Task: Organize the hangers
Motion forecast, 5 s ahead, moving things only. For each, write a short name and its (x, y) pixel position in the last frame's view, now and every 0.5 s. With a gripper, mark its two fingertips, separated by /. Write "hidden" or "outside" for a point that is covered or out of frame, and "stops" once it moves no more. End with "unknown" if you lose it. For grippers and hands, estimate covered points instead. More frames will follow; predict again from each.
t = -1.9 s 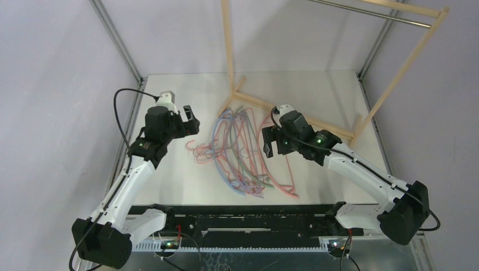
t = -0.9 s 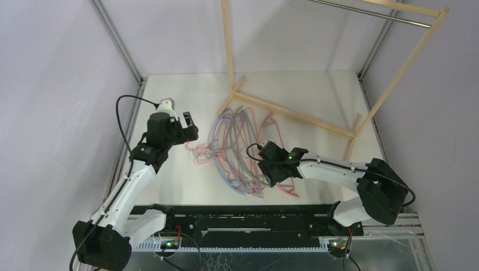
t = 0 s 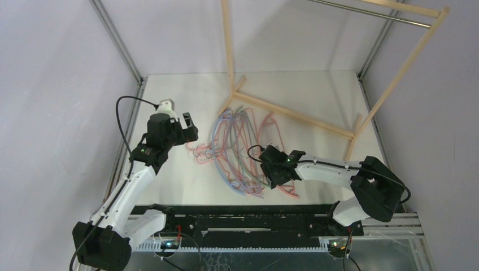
pink plastic hanger: (274, 156) (275, 156) (281, 158) (292, 115) (342, 60) (361, 58) (383, 59) (394, 62) (381, 74) (383, 77) (379, 78)
robot's right gripper: (272, 185)/(283, 179) (275, 183)/(278, 182) (277, 181)/(277, 181) (275, 141)/(275, 141) (316, 80)/(316, 80) (336, 73)/(336, 73) (350, 75)/(350, 75) (356, 81)/(359, 83) (350, 81)/(368, 92) (376, 86)/(402, 102) (369, 94)/(395, 108)

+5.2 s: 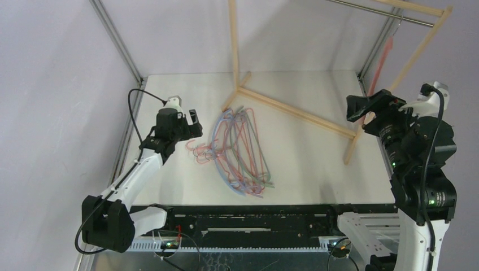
pink plastic hanger: (377, 79) (383, 65) (382, 56) (373, 66) (373, 68) (379, 66) (380, 66) (371, 67) (368, 64) (378, 58) (391, 57)
purple plastic hanger: (239, 155) (239, 155) (239, 155) (239, 155) (239, 155) (239, 156) (241, 155) (251, 132) (268, 95) (304, 60) (334, 43)
robot's left gripper: (181, 130)/(201, 127) (182, 131)/(202, 127) (182, 130)/(202, 127) (182, 133)/(202, 129) (178, 137)/(198, 132) (177, 141)/(197, 135) stops
robot's right gripper: (349, 95)/(374, 105) (285, 84)/(311, 83) (247, 120)/(269, 111) (239, 170)/(251, 160) (235, 189)/(242, 181) (241, 189)/(246, 184) (246, 183)/(246, 183) (255, 156)/(255, 156) (266, 108)/(266, 108) (292, 71)/(292, 71) (321, 62)/(321, 62)

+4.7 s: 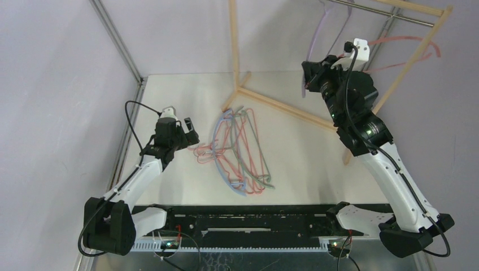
pink plastic hanger: (383, 56) (398, 58) (390, 57) (375, 61) (370, 67) (375, 69) stops
purple plastic hanger: (325, 43) (342, 43) (338, 41) (321, 43) (319, 47) (329, 56) (329, 61) (328, 63) (332, 58) (341, 55) (357, 56)
robot's right gripper: (307, 62)/(307, 62) (320, 64)/(320, 64) (315, 64)/(315, 64) (305, 63)/(305, 63) (300, 69)/(300, 69) (312, 71)/(312, 71) (321, 73)/(321, 73) (319, 78)/(319, 78) (322, 72)/(322, 72) (330, 67)/(330, 67) (346, 70)/(346, 70)

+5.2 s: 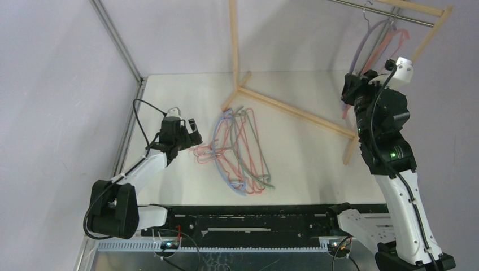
pink plastic hanger: (376, 67) (392, 66) (385, 76) (388, 69) (396, 70) (391, 68) (393, 72) (389, 71) (388, 72) (387, 74) (384, 74)
purple plastic hanger: (365, 59) (360, 62) (370, 68) (369, 63) (373, 64) (369, 62) (370, 64) (369, 64) (366, 68) (362, 67) (358, 66)
green plastic hanger: (246, 150) (246, 150) (246, 150) (246, 150) (246, 150) (246, 150) (246, 150) (246, 150) (250, 149) (256, 135) (267, 101)
robot's right gripper: (350, 75)/(351, 75) (338, 78)/(363, 85) (334, 91)/(360, 92) (253, 117)/(272, 110) (228, 167)/(240, 157) (250, 182)/(259, 173) (248, 178)/(255, 172) (249, 177)/(254, 173) (253, 174)/(254, 173) (254, 160)/(255, 159) (263, 115)/(263, 115)

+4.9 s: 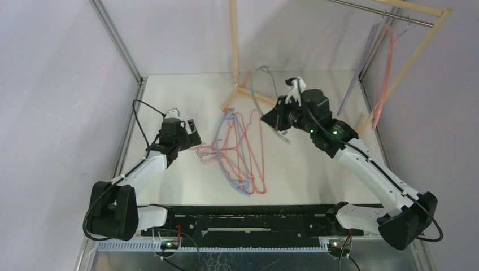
pink plastic hanger: (384, 74) (381, 72) (379, 68) (380, 64) (384, 66) (382, 68) (386, 71) (392, 75) (394, 71) stops
purple plastic hanger: (358, 67) (358, 63) (358, 61) (359, 60) (368, 61) (368, 62) (371, 66) (375, 71) (366, 64) (376, 68) (372, 64)
green plastic hanger: (267, 103) (283, 72) (312, 52) (343, 47) (350, 57) (354, 59) (358, 64) (357, 67) (355, 60) (364, 65) (360, 58)
robot's right gripper: (262, 119)/(262, 119) (264, 91)/(264, 91) (315, 61)/(315, 61) (327, 61)/(327, 61) (330, 69)/(330, 69) (331, 67)/(339, 74) (333, 73)/(350, 86) (341, 91)/(361, 100) (298, 100)/(318, 97) (240, 135)/(256, 128) (224, 184)/(236, 172)

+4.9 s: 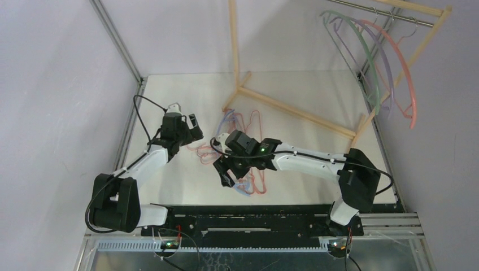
blue plastic hanger: (229, 153) (229, 153) (229, 153) (227, 149) (224, 145) (249, 134) (284, 94) (317, 67) (322, 54) (325, 47) (339, 45)
robot's left gripper: (182, 138)/(201, 132) (180, 139)/(198, 132) (179, 139)/(197, 132) (178, 141)/(196, 134) (176, 140)/(195, 133) (174, 139)/(193, 132) (173, 140)/(192, 133) (174, 135)/(193, 128) stops
robot's right gripper: (224, 182)/(236, 170) (224, 186)/(234, 177) (225, 182)/(231, 176) (229, 179)/(230, 178) (228, 172)/(228, 171) (248, 151)/(248, 150) (273, 118)/(273, 118) (298, 77)/(299, 77) (300, 64)/(300, 64) (303, 59)/(303, 60) (314, 58)/(315, 58)

